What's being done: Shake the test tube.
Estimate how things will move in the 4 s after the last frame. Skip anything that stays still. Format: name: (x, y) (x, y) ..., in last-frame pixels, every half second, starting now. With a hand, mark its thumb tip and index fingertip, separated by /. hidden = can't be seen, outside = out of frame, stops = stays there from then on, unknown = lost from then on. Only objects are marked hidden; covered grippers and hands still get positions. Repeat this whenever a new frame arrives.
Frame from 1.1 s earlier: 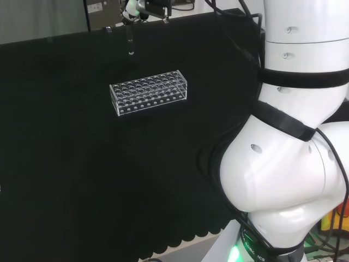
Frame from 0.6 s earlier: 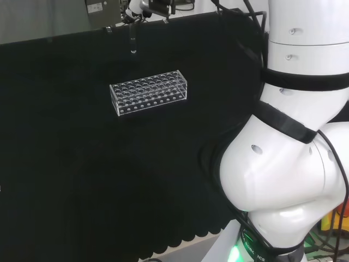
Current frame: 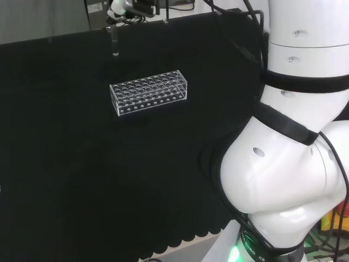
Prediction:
clear glass test tube: (114, 37) (117, 36) (151, 33) (182, 29) (182, 28) (143, 32) (115, 35) (140, 35) (182, 31)
robot hand: (111, 22)/(110, 18) (114, 22)/(113, 18) (148, 19)/(147, 15) (178, 15)/(177, 11) (178, 14)/(177, 10) (139, 18)/(138, 13) (112, 20)/(111, 16) (137, 20)/(136, 16) (178, 16)/(177, 12)

